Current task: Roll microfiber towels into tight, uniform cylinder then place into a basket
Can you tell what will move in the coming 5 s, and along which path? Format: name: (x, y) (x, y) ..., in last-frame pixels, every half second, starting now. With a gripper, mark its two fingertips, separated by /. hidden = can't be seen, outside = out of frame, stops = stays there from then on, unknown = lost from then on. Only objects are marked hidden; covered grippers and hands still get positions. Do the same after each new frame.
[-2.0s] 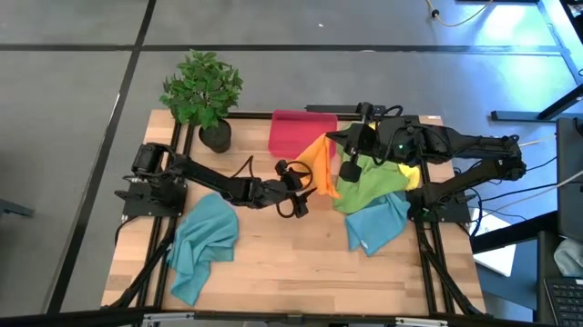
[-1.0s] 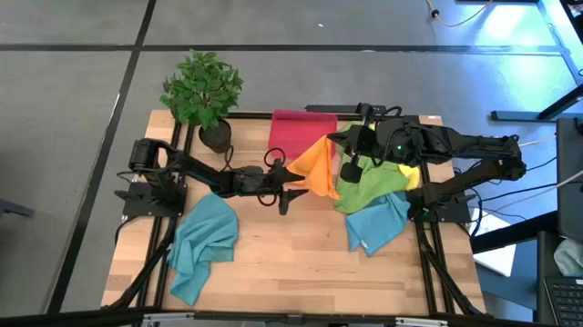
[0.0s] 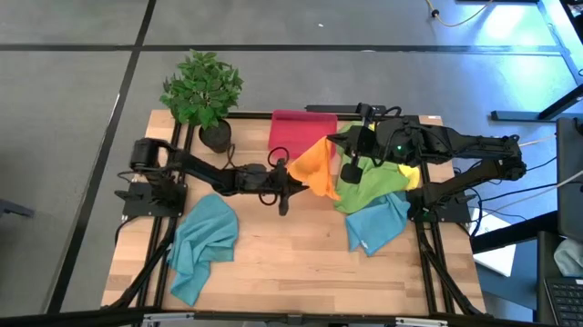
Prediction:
orange microfiber towel: (315, 169) (304, 167) (295, 168) (288, 176) (281, 184) (281, 195) (284, 209) (288, 223) stops
robot's left gripper: (309, 187)/(309, 187) (271, 165)/(271, 165) (239, 133)/(239, 133) (235, 125)/(235, 125) (242, 174)/(242, 174) (245, 243)/(245, 243) (244, 256)/(244, 256) (247, 215)/(247, 215) (252, 208)/(252, 208) (252, 195)/(252, 202) (259, 205)/(260, 213)
robot's right gripper: (328, 138)/(328, 138) (331, 140)/(331, 140) (333, 130)/(334, 129) (330, 117)/(330, 117) (325, 173)/(325, 173) (335, 239)/(335, 239) (337, 257)/(337, 257) (334, 218)/(334, 218) (334, 209)/(334, 209) (333, 203)/(335, 197) (326, 214)/(329, 205)

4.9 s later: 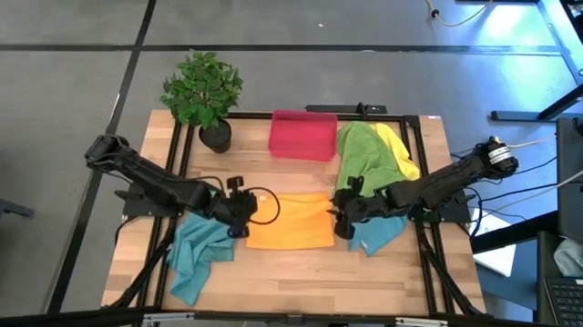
robot's left gripper: (256, 203)/(257, 212) (262, 199)/(264, 206) (246, 190)/(248, 197) (251, 195)/(253, 202) (269, 229)/(270, 238) (264, 245)/(265, 253) (265, 249)/(265, 257) (264, 261)/(264, 261) (260, 255)/(260, 255) (255, 227)/(255, 228) (247, 241)/(247, 241)
robot's right gripper: (327, 212)/(329, 202) (322, 235)/(323, 229) (324, 242)/(324, 239) (325, 236)/(326, 234) (324, 219)/(324, 217) (324, 210)/(324, 208) (323, 199)/(323, 199) (323, 201)/(323, 200) (325, 204)/(325, 204) (338, 220)/(338, 220) (342, 225)/(342, 224)

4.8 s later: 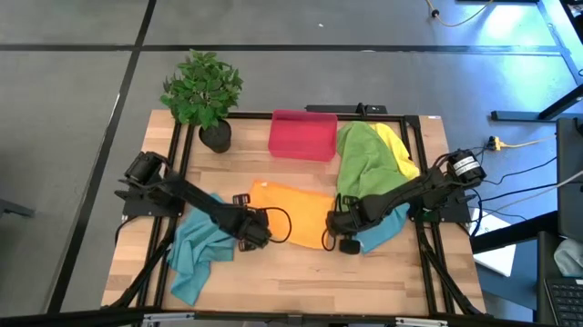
orange microfiber towel: (291, 214) (277, 231) (277, 233) (279, 231) (288, 219) (295, 209) (295, 208) (295, 208) (295, 208) (295, 216) (295, 216)
robot's left gripper: (251, 222)/(251, 222) (243, 259)/(243, 259) (255, 247)/(255, 247) (252, 227)/(252, 227) (263, 248)/(263, 248) (264, 248)/(264, 248) (269, 224)/(269, 224) (267, 216)/(267, 216) (272, 212)/(272, 213) (276, 222)/(276, 222) (273, 221)/(273, 221)
robot's right gripper: (342, 228)/(342, 228) (332, 214)/(332, 214) (312, 240)/(312, 239) (318, 250)/(318, 250) (332, 212)/(332, 212) (335, 197)/(335, 196) (292, 231)/(292, 230) (280, 240)/(280, 240) (281, 248)/(281, 248) (284, 264)/(284, 264) (322, 217)/(323, 217)

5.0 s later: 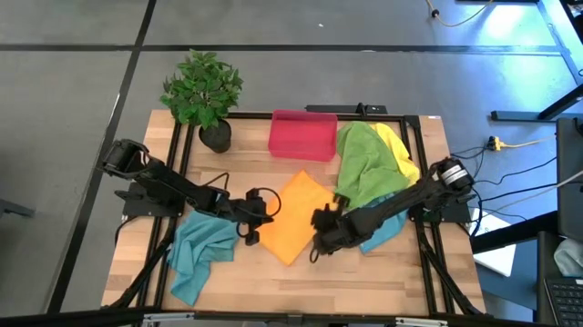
orange microfiber towel: (295, 216) (294, 213) (292, 210) (290, 208) (288, 207) stops
robot's left gripper: (273, 221)/(273, 221) (264, 236)/(264, 236) (264, 237)/(264, 237) (274, 230)/(273, 230) (275, 227)/(275, 227) stops
robot's right gripper: (322, 217)/(323, 217) (326, 210)/(327, 210) (319, 200)/(319, 199) (314, 191)/(314, 191) (309, 211)/(309, 210) (305, 259)/(304, 255) (308, 256)/(303, 242) (307, 255)/(303, 242) (302, 255)/(297, 243) (302, 251)/(298, 243) (297, 242)/(297, 241)

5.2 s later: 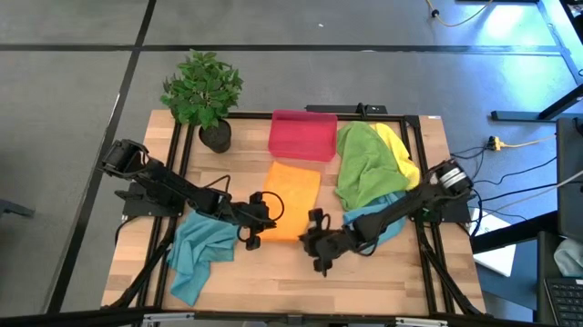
orange microfiber towel: (289, 203) (290, 201) (290, 199) (291, 199) (291, 199) (291, 199) (288, 215) (285, 227) (281, 219) (277, 214) (276, 211)
robot's left gripper: (276, 226)/(276, 228) (282, 225)/(282, 229) (276, 228)/(274, 240) (267, 234)/(266, 246) (267, 232)/(266, 243) (269, 229)/(269, 232) (272, 256)/(272, 256) (264, 247)/(264, 247) (263, 220)/(263, 220) (256, 213)/(256, 213) (254, 209)/(256, 212)
robot's right gripper: (299, 238)/(298, 237) (307, 220)/(307, 220) (308, 211)/(308, 211) (308, 210)/(308, 210) (309, 211)/(309, 211) (309, 212)/(309, 211) (316, 243)/(316, 243) (315, 236)/(315, 236) (311, 207)/(311, 207) (303, 198)/(303, 197) (301, 195)/(303, 191)

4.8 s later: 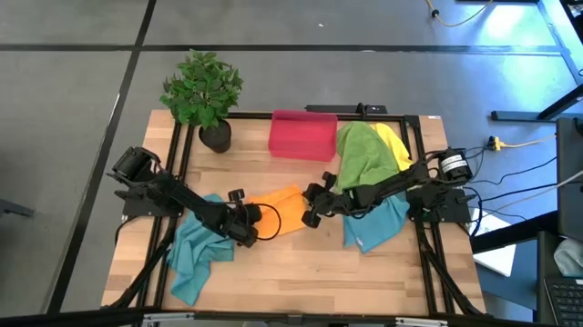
robot's left gripper: (256, 212)/(256, 212) (249, 202)/(251, 208) (261, 200)/(264, 206) (261, 209)/(263, 215) (266, 211)/(268, 217) (269, 219)/(269, 226) (261, 229)/(261, 237) (261, 225)/(260, 238) (263, 225)/(261, 237) (263, 224)/(261, 234) (263, 223)/(262, 228)
robot's right gripper: (302, 195)/(302, 194) (301, 195)/(304, 188) (297, 207)/(299, 201) (291, 191)/(291, 191) (301, 198)/(301, 197) (309, 197)/(310, 195) (307, 240)/(307, 227) stops

